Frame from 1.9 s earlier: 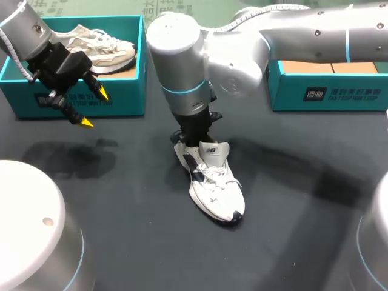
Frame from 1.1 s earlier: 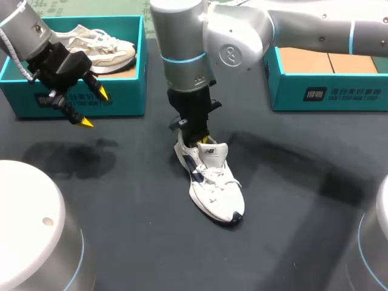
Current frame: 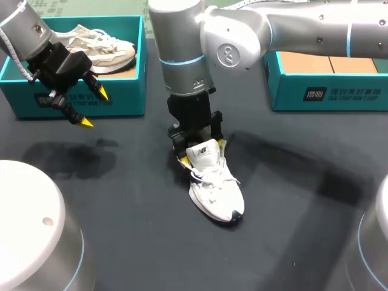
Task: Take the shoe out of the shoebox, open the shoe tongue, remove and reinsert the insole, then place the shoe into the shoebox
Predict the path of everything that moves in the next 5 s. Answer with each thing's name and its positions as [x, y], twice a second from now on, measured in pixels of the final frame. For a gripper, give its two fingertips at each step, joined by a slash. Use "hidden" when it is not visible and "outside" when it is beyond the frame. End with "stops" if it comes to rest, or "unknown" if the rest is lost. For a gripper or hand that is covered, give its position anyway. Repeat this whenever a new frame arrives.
robot's right gripper: [187, 163]/[214, 150] [187, 166]/[215, 153] [192, 167]/[221, 152] [194, 167]/[225, 152] [208, 163]/[240, 148] [202, 177]/[235, 163] [209, 180]/[229, 173] [203, 166]/[217, 160] [201, 162]/[216, 155] [206, 171]/[221, 164] [204, 160]/[214, 155]

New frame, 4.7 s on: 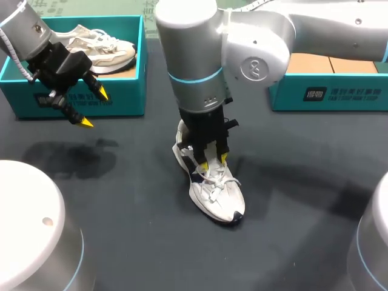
robot's right gripper: [206, 167]/[220, 161] [201, 157]/[210, 152] [200, 154]/[208, 148] [201, 153]/[209, 148] [201, 135]/[209, 125] [197, 132]/[199, 106] [192, 127]/[179, 103] [192, 127]/[178, 106] [194, 135]/[180, 115] [190, 139]/[179, 122] [188, 136]/[183, 128]

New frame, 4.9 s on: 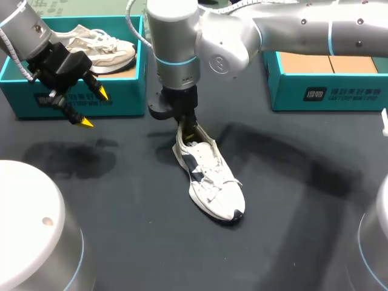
white sneaker with black logo: [209, 174] [213, 162] [216, 149] [232, 125] [251, 98] [271, 72] [292, 56] [313, 39] [338, 25] [361, 16] [355, 21]
robot's right gripper: [189, 138]/[182, 127] [186, 133]/[183, 128] [198, 110]/[196, 105] [205, 101]/[203, 96] [235, 56]/[233, 51] [249, 37]/[248, 32] [290, 7]/[289, 2] outside outside outside outside

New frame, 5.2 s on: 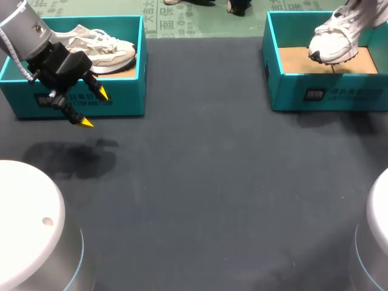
white sneaker with black logo: [352, 24] [346, 21] [348, 18] [348, 23] [347, 38] [346, 50] [345, 53] [341, 59] [338, 66] [334, 71] [333, 72]
robot's right gripper: outside outside outside outside outside outside outside outside [384, 73]/outside [380, 77]/[386, 76] [375, 76]/[381, 76]

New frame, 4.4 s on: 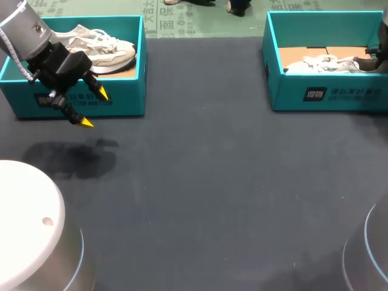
robot's left gripper: [104, 100]/[91, 124] [104, 100]/[91, 124] [104, 100]/[91, 124] [104, 100]/[91, 124] [104, 100]/[91, 124] [104, 100]/[91, 124] [104, 100]/[91, 124] [104, 100]/[91, 124] [104, 100]/[91, 124] [89, 82]/[75, 108] [70, 43]/[46, 65]
robot's right gripper: [382, 76]/outside [377, 76]/[383, 76] [372, 82]/[378, 81] [369, 81]/[379, 81] [370, 75]/[383, 74] [366, 65]/outside [369, 50]/outside [376, 42]/outside stops

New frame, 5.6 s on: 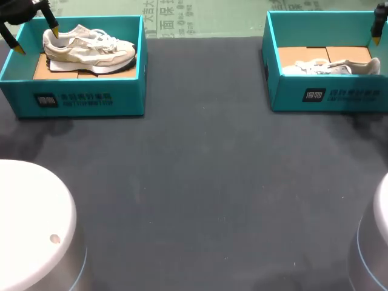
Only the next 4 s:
robot's left gripper: [55, 36]/[26, 51] [44, 23]/[13, 29] [48, 21]/[19, 22] [55, 24]/[27, 22] [57, 32]/[30, 30] [57, 39]/[34, 37] [57, 47]/[37, 45] [56, 51]/[41, 49] [51, 50]/[45, 50]

